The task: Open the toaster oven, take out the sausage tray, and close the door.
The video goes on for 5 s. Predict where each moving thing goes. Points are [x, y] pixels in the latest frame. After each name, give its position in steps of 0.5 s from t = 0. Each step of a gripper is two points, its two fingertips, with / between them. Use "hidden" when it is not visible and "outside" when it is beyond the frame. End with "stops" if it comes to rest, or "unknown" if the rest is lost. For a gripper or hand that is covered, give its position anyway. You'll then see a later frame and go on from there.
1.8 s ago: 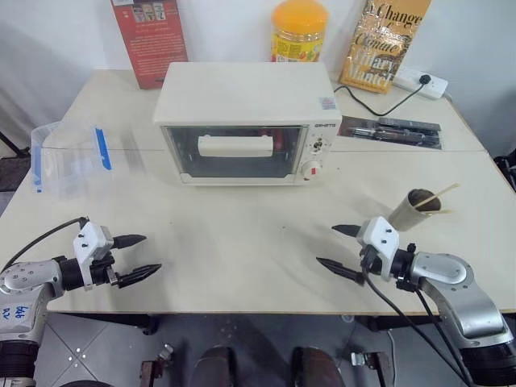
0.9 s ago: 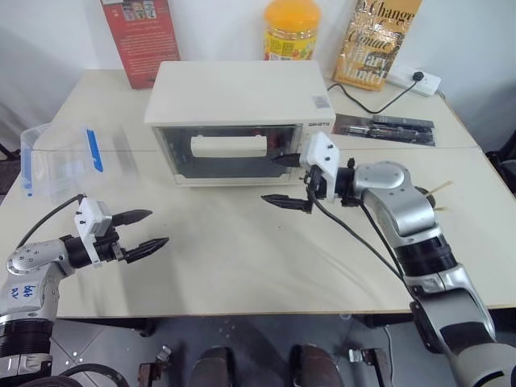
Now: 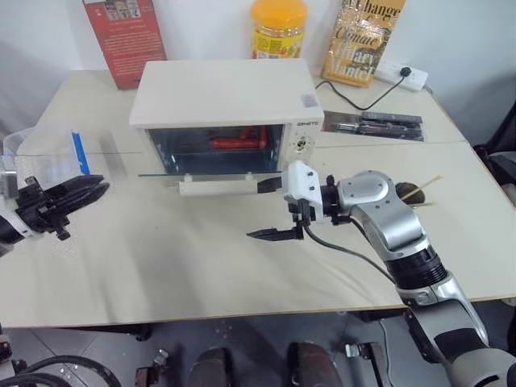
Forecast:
glass oven door with white handle: [216, 177] [218, 184] [231, 202] [229, 214] [226, 216] stops
ridged metal baking tray: [219, 137] [219, 137] [230, 136] [226, 136] [222, 136] [221, 136] [221, 136] [221, 136] [221, 134] [221, 133] [220, 137]
red sausage: [235, 143] [235, 143] [246, 142] [243, 143] [239, 142] [237, 141] [237, 141] [237, 141] [238, 138] [238, 136] [237, 143]
red sausage: [263, 134] [263, 134] [273, 133] [270, 133] [266, 132] [264, 132] [264, 132] [264, 132] [265, 130] [265, 129] [264, 135]
left gripper: [104, 177]/[110, 185] [156, 169]/[159, 173] [182, 191]/[184, 194] [189, 223]/[191, 225] [167, 190]/[184, 208] [145, 173]/[169, 193] [143, 171]/[168, 189] [142, 169]/[168, 185] [134, 166]/[161, 182] [128, 167]/[155, 183] [139, 164]/[164, 181]
right gripper: [248, 188]/[246, 235] [249, 196]/[244, 240] [302, 243]/[298, 281] [289, 177]/[277, 218] [250, 154]/[241, 181] [232, 147]/[226, 167] [230, 148]/[226, 166] [228, 150]/[226, 166] [230, 147]/[229, 159] [230, 146]/[230, 152] [231, 154]/[231, 159]

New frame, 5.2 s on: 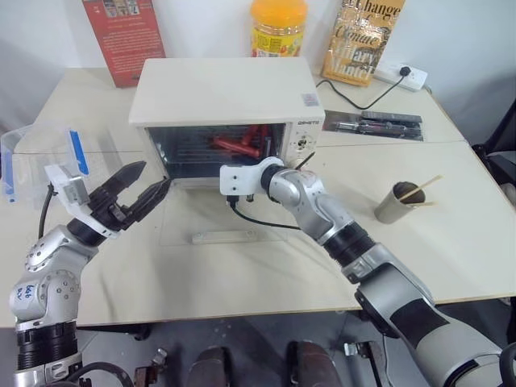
glass oven door with white handle: [225, 216] [226, 216] [227, 216] [229, 215] [234, 214] stops
ridged metal baking tray: [219, 140] [220, 155] [222, 170] [225, 188] [221, 205] [216, 212] [215, 221] [211, 225] [209, 225] [198, 224] [176, 232]
red sausage: [237, 147] [239, 162] [242, 178] [246, 194] [242, 210] [241, 217] [240, 223] [241, 227] [242, 228] [238, 226] [221, 227]
red sausage: [252, 131] [254, 144] [257, 157] [261, 170] [253, 179] [248, 183] [246, 189] [246, 193] [243, 195] [230, 194] [207, 196]
red sausage: [264, 139] [268, 153] [271, 167] [277, 182] [272, 188] [268, 190] [267, 196] [265, 201] [260, 200] [247, 195] [224, 193]
left gripper: [146, 161]/[171, 179] [138, 165]/[163, 182] [130, 169]/[155, 184] [127, 181]/[150, 193] [152, 201]/[169, 202] [181, 219]/[183, 224] [183, 219]/[184, 222] [183, 220]/[183, 223] [183, 221]/[184, 224] [173, 223]/[174, 226] [153, 236]/[154, 239]
right gripper: [231, 160]/[231, 164] [234, 175]/[235, 180] [236, 190]/[238, 196] [241, 207]/[244, 214] [240, 221]/[244, 227] [240, 228]/[244, 234] [240, 233]/[245, 239] [238, 228]/[243, 246] [242, 203]/[247, 245] [262, 191]/[265, 233] [283, 216]/[285, 236]

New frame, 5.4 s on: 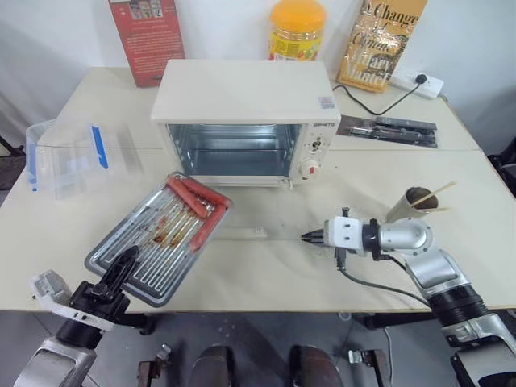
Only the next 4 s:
glass oven door with white handle: [237, 214] [235, 195] [234, 171] [233, 152] [228, 152] stops
ridged metal baking tray: [159, 239] [140, 245] [122, 252] [117, 262] [177, 257] [226, 247] [242, 242] stops
red sausage: [207, 227] [189, 230] [173, 235] [168, 245] [216, 262] [255, 266] [265, 261] stops
red sausage: [188, 198] [167, 203] [148, 210] [145, 219] [212, 229] [262, 232] [275, 232] stops
red sausage: [205, 192] [184, 197] [166, 204] [163, 214] [230, 231] [280, 240] [290, 240] stops
left gripper: [136, 246]/[138, 249] [118, 255]/[120, 258] [101, 262]/[103, 266] [94, 269]/[96, 273] [149, 250]/[150, 253] [197, 231]/[197, 234] [216, 222]/[215, 225] [185, 206]/[183, 209] [142, 187]/[160, 200]
right gripper: [301, 235]/[301, 239] [290, 216]/[290, 219] [280, 192]/[280, 195] [276, 160]/[277, 164] [310, 185]/[314, 212] [348, 207]/[352, 245] [367, 210]/[368, 245] [368, 205]/[367, 239] [365, 205]/[364, 240]

